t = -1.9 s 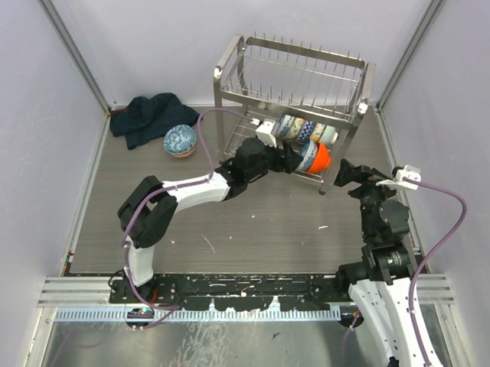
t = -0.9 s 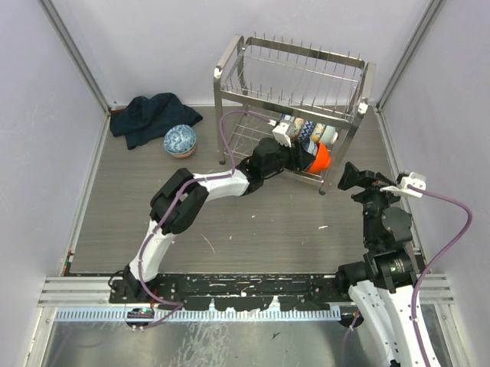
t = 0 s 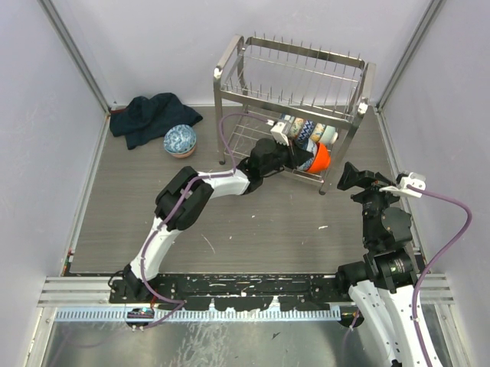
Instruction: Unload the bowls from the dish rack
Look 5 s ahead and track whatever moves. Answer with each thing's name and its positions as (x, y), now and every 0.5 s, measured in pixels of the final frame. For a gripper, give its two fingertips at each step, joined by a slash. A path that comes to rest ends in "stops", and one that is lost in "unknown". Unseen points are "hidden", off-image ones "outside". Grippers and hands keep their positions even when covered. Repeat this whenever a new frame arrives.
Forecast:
robot's left gripper: (310, 153)/(311, 154) (308, 153)/(308, 153) (305, 153)/(305, 153) (305, 152)/(305, 152) (304, 152)/(304, 152) (299, 151)/(299, 151) stops
robot's right gripper: (348, 162)/(376, 172) (348, 162)/(376, 172) (348, 162)/(377, 172) (338, 160)/(366, 170) (329, 158)/(356, 167) stops

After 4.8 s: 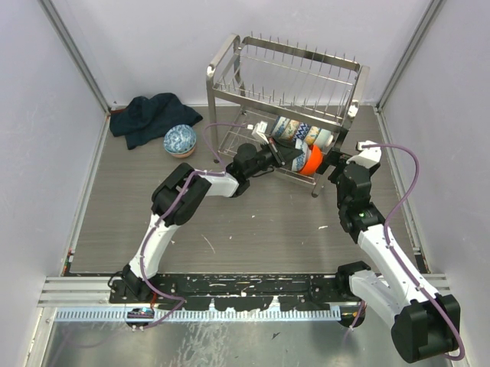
blue and white bowl: (299, 155) (299, 155) (299, 155) (299, 155) (300, 156) (301, 156) (302, 154) (299, 145) (286, 145) (248, 155) (206, 155)
robot's left gripper: (300, 150)/(300, 150) (299, 150)/(299, 150) (300, 149)/(300, 149) (300, 150)/(300, 150) (302, 151)/(302, 151) (304, 152)/(304, 152) (305, 148)/(305, 148) (300, 142)/(300, 142) (291, 142)/(291, 142) (258, 153)/(258, 153) (204, 161)/(204, 161)

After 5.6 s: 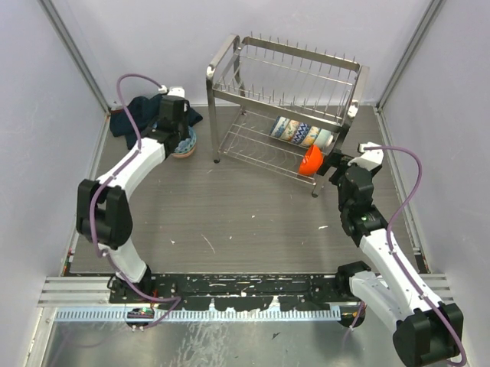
robot's left gripper: (181, 129)/(181, 129) (187, 124)/(187, 124) (190, 132)/(190, 132) (192, 135)/(192, 135) (187, 135)/(196, 135) (183, 133)/(200, 134) (183, 127)/(202, 127) (188, 133)/(199, 133) (189, 135)/(197, 136) stops

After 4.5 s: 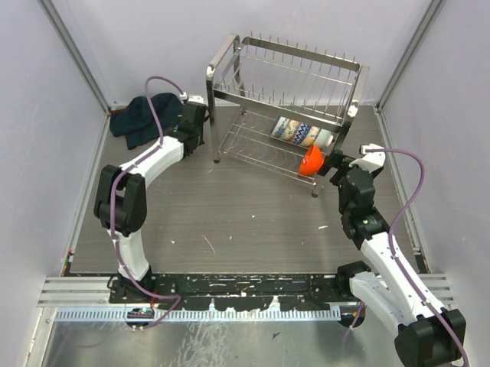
robot's left gripper: (190, 136)/(195, 137) (188, 137)/(196, 138) (178, 135)/(192, 135) (234, 158)/(252, 162) (278, 164)/(299, 171) (300, 156)/(315, 163) (306, 157)/(316, 162) (309, 160)/(315, 162) (312, 160)/(314, 161) (311, 159)/(313, 160) (308, 158)/(309, 159)
robot's right gripper: (328, 156)/(355, 166) (328, 156)/(355, 166) (328, 156)/(355, 166) (331, 156)/(359, 166) (338, 156)/(366, 167) (339, 157)/(367, 168) (339, 157)/(367, 168) (339, 157)/(367, 168) (339, 157)/(367, 168) (337, 158)/(364, 169) (328, 160)/(356, 170)

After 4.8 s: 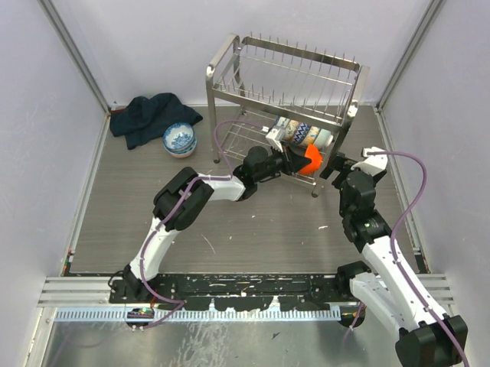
orange bowl: (309, 160) (309, 160) (308, 156) (304, 153) (299, 152) hidden hidden hidden hidden hidden (176, 132)
robot's left gripper: (309, 159)/(310, 159) (308, 158)/(309, 159) (311, 157)/(312, 157) (312, 150)/(312, 150) (305, 150)/(305, 150) (275, 152)/(275, 153) (207, 155)/(208, 155) (176, 134)/(176, 134) (181, 120)/(182, 119) (186, 123)/(186, 123) (187, 125)/(188, 125)

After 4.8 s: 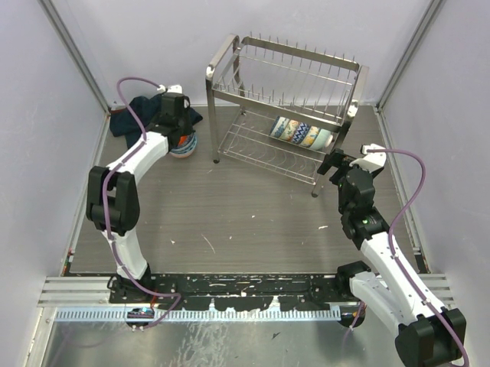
robot's left gripper: (187, 126)/(188, 126) (188, 127)/(189, 127) (185, 129)/(193, 128) (174, 121)/(189, 117) (196, 136)/(218, 135) (237, 141)/(260, 144) (259, 128)/(280, 132) (263, 126)/(281, 129) (266, 131)/(281, 133) (270, 130)/(285, 131) (270, 139)/(287, 141)
robot's right gripper: (328, 155)/(355, 165) (328, 155)/(355, 165) (328, 155)/(355, 165) (329, 155)/(355, 165) (330, 154)/(357, 164) (333, 155)/(360, 166) (337, 154)/(364, 165) (338, 155)/(365, 166) (337, 155)/(365, 166) (334, 156)/(362, 167) (328, 157)/(355, 166)

